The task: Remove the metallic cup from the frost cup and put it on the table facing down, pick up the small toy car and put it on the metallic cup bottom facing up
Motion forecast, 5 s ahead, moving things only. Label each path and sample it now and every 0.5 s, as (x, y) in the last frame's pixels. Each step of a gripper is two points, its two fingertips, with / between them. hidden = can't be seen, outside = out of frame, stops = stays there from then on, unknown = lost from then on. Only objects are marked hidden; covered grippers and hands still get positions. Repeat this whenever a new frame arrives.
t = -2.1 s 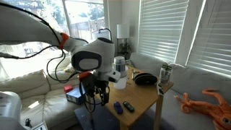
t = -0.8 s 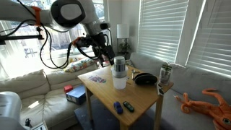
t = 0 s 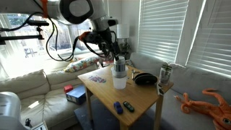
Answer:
metallic cup: (119, 68) (119, 68) (119, 68) (119, 67) (120, 66) (121, 61) (121, 60) (127, 58) (125, 58) (115, 53) (100, 59)
frosted plastic cup: (119, 77) (119, 77) (119, 77) (120, 77) (120, 76) (121, 71) (121, 70) (127, 74) (125, 74) stops
gripper: (117, 60)/(108, 57) (121, 60)/(111, 57) (124, 61)/(114, 58) (125, 62)/(115, 60) (125, 61)/(116, 59) (125, 56)/(117, 54) (125, 54)/(117, 52) (131, 52)/(123, 50) (130, 54)/(123, 53) (118, 44)/(111, 43) (102, 53)/(95, 51)

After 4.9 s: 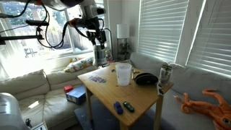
metallic cup: (100, 55) (100, 68) (103, 78) (104, 80) (104, 81) (104, 81) (104, 81) hidden hidden hidden hidden
gripper: (104, 49)/(97, 47) (104, 62)/(96, 61) (107, 73)/(99, 71) (109, 75)/(100, 72) (114, 71)/(106, 66) (114, 87)/(109, 80) (114, 102)/(109, 91) (117, 106)/(112, 95) (119, 110)/(112, 99) (120, 113)/(113, 101) (121, 114)/(114, 102)

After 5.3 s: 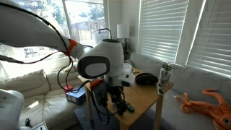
blue toy car: (118, 108) (119, 104) (119, 89) (108, 66) (105, 68) (103, 69) (103, 70) stops
gripper: (121, 114)/(114, 103) (121, 113)/(115, 104) (122, 93)/(115, 86) (112, 68)/(104, 66) (107, 69)/(98, 66) (107, 72)/(99, 70) stops

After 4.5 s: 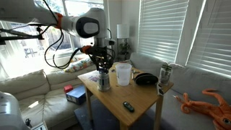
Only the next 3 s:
gripper: (107, 73)/(99, 71) (107, 73)/(99, 71) (107, 74)/(99, 71) (108, 73)/(98, 70) (109, 73)/(98, 69) (111, 66)/(100, 64) (112, 53)/(103, 51)

